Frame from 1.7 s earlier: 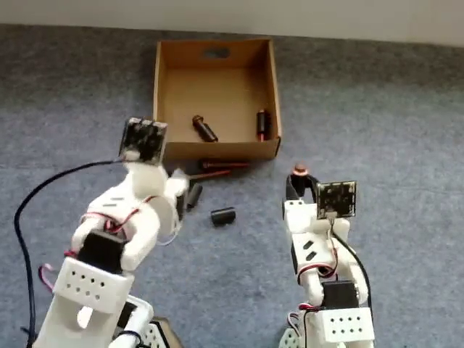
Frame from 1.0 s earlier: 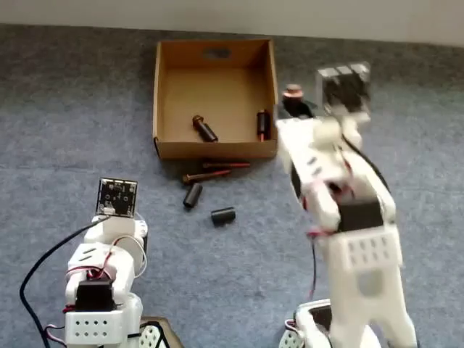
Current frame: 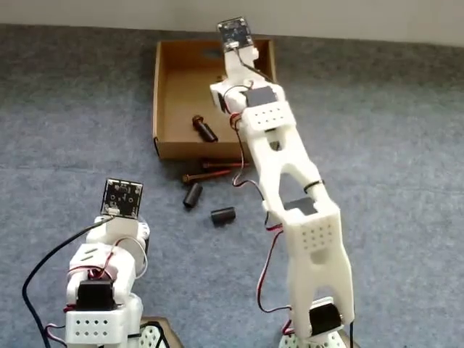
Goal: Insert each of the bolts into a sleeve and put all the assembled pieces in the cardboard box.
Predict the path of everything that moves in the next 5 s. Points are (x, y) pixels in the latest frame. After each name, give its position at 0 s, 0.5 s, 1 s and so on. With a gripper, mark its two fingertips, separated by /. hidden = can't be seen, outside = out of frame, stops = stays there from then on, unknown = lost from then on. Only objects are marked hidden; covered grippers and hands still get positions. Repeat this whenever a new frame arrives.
left gripper: (126, 214)/(140, 217) (126, 214)/(140, 217) (126, 214)/(140, 217) (126, 214)/(140, 217) (126, 214)/(140, 217) (126, 214)/(140, 217) (126, 214)/(140, 217) (126, 214)/(140, 217) (126, 214)/(139, 217) (125, 214)/(138, 217) (104, 215)/(118, 215)
right gripper: (222, 89)/(236, 86) (236, 115)/(248, 113) (240, 122)/(252, 121) (241, 123)/(254, 122) (241, 124)/(256, 122) (243, 118)/(259, 116) (245, 107)/(263, 105) (246, 98)/(266, 95) (236, 141)/(253, 134) (220, 219)/(231, 205) (217, 223)/(226, 207)

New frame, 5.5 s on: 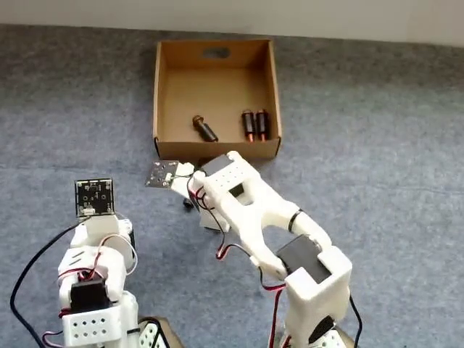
black sleeve: hidden hidden hidden hidden hidden (272, 190) (284, 197) (283, 202) stops
left gripper: (104, 215)/(118, 215) (104, 215)/(118, 215) (104, 215)/(118, 215) (104, 215)/(118, 215) (104, 215)/(118, 215) (100, 192)/(116, 194) (128, 169)/(145, 174) (182, 179)/(197, 188) (186, 178)/(201, 182) stops
right gripper: (218, 224)/(225, 207) (224, 222)/(231, 209) (233, 220)/(242, 210) (239, 223)/(247, 212) (250, 207)/(260, 198) (264, 196)/(280, 189) (275, 203)/(292, 198) (273, 208)/(291, 204) stops

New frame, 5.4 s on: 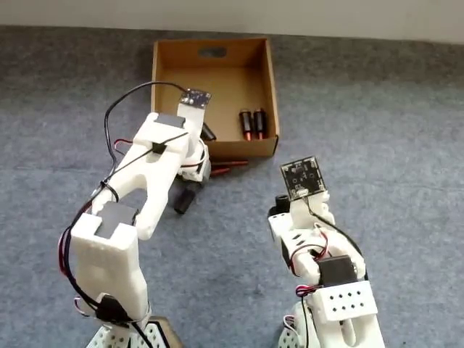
black sleeve: (283, 203) (283, 203) (283, 203) (310, 196) (320, 194) stops
copper bolt: (205, 175) (215, 179) (216, 178) (218, 182) (207, 231) (195, 259) (195, 246) (195, 246) (200, 239) (202, 236) (209, 228)
left gripper: (186, 179)/(200, 183) (197, 176)/(207, 187) (199, 175)/(207, 186) (204, 179)/(207, 187) (193, 227)/(193, 236) (188, 252)/(188, 265) (178, 221)/(190, 233) (181, 246)/(205, 253) (187, 235)/(214, 240) (191, 230)/(220, 234) (204, 224)/(221, 231)
right gripper: (273, 209)/(291, 204) (273, 209)/(291, 204) (273, 209)/(291, 204) (299, 199)/(318, 199) (310, 196)/(329, 198) stops

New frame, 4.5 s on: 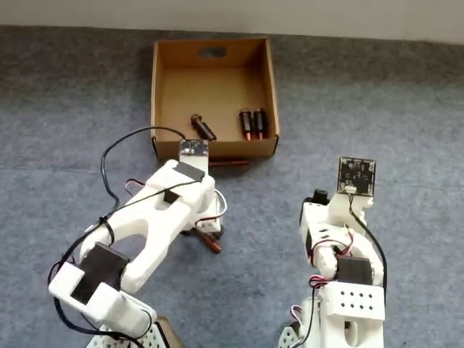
black sleeve: (320, 197) (320, 197) (320, 197) (320, 197) (319, 199) (319, 201) (310, 190) (295, 172) (284, 157) (285, 157) hidden
copper bolt: (202, 236) (209, 228) (218, 225) (227, 224) (231, 225) (231, 226) (228, 201) (223, 159) (227, 125) (270, 126) (290, 124)
left gripper: (191, 230)/(220, 234) (204, 224)/(221, 231) (212, 221)/(226, 233) (225, 216)/(237, 225) (232, 215)/(241, 223) (233, 216)/(241, 223) (228, 192)/(238, 198) (219, 153)/(233, 156) (220, 122)/(238, 124) (263, 120)/(282, 126) (284, 116)/(304, 122)
right gripper: (310, 199)/(328, 201) (310, 199)/(328, 201) (310, 199)/(328, 201) (310, 199)/(328, 201) (309, 200)/(328, 202) (308, 202)/(327, 204) (300, 191)/(319, 192) (285, 172)/(305, 171) (274, 156)/(295, 154) stops

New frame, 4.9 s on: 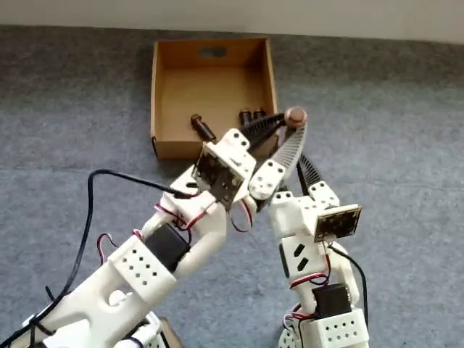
black sleeve: hidden hidden hidden (281, 157) (281, 158) (282, 159) (291, 166) (302, 174) (319, 144) (249, 127) hidden
copper bolt: (291, 125) (289, 122) (286, 127) (283, 136) (285, 145) (285, 153) (293, 161) (303, 169) (321, 136) (248, 124) (238, 124)
left gripper: (285, 117)/(304, 123) (282, 114)/(301, 121) (279, 119)/(298, 126) (276, 130)/(294, 136) (278, 136)/(305, 148) (268, 125)/(296, 140) (217, 142)/(241, 152) (157, 167)/(176, 169) (136, 211)/(153, 214) (130, 222)/(148, 223) (132, 223)/(149, 224)
right gripper: (277, 156)/(298, 153) (276, 155)/(297, 152) (275, 156)/(295, 153) (273, 157)/(293, 154) (274, 157)/(294, 154) (274, 157)/(294, 154) (282, 162)/(302, 161) (292, 169)/(312, 169) (309, 139)/(332, 138) (240, 125)/(257, 122) (231, 124)/(247, 121)

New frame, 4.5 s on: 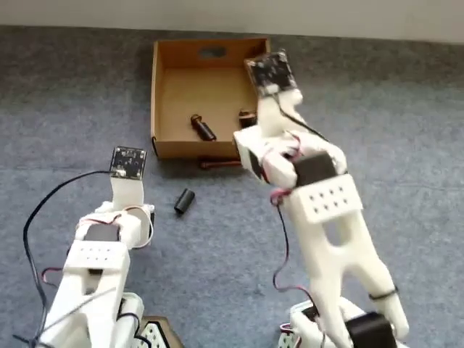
copper bolt in black sleeve: (246, 124) hidden hidden hidden hidden hidden hidden (236, 123) (236, 123) hidden hidden
black sleeve: (249, 127) hidden hidden hidden hidden (228, 127) (229, 127) (225, 126) (225, 126) hidden hidden
copper bolt: (248, 124) (238, 124) (229, 124) (225, 125) hidden hidden (229, 127) (225, 127) (225, 127) hidden hidden
left gripper: (130, 222)/(148, 223) (132, 223)/(149, 224) (134, 224)/(151, 225) (136, 225)/(152, 225) (136, 225)/(152, 225) (136, 225)/(152, 225) (136, 225)/(152, 225) (136, 225)/(152, 225) (136, 225)/(152, 225) (136, 225)/(152, 225) (108, 219)/(124, 216)
right gripper: (240, 125)/(257, 122) (231, 124)/(247, 121) (223, 122)/(237, 120) (219, 122)/(232, 120) (220, 126)/(234, 124) (220, 127)/(236, 124) (223, 112)/(242, 108) (229, 104)/(249, 101) (221, 75)/(243, 70) (217, 142)/(240, 137) (205, 202)/(225, 198)

